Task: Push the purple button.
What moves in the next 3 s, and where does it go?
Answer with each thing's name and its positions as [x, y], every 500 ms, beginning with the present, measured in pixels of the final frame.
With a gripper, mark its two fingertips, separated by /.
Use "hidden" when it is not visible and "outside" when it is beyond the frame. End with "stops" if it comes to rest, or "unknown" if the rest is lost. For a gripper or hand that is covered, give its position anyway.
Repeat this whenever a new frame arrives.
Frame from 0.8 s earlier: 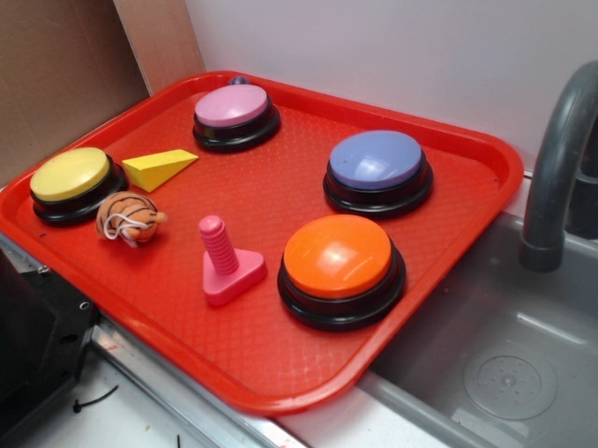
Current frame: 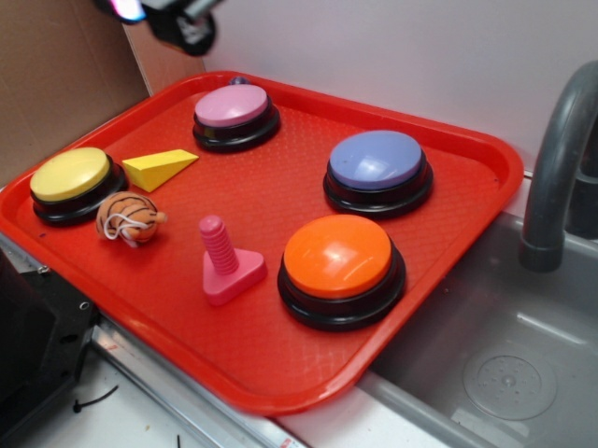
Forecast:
robot's right gripper: [143, 26]/[194, 49] [188, 36]/[238, 61] [289, 95]/[343, 121] [360, 145]/[427, 169] [369, 147]/[433, 173] [359, 125]/[421, 154] [342, 97]/[403, 124]

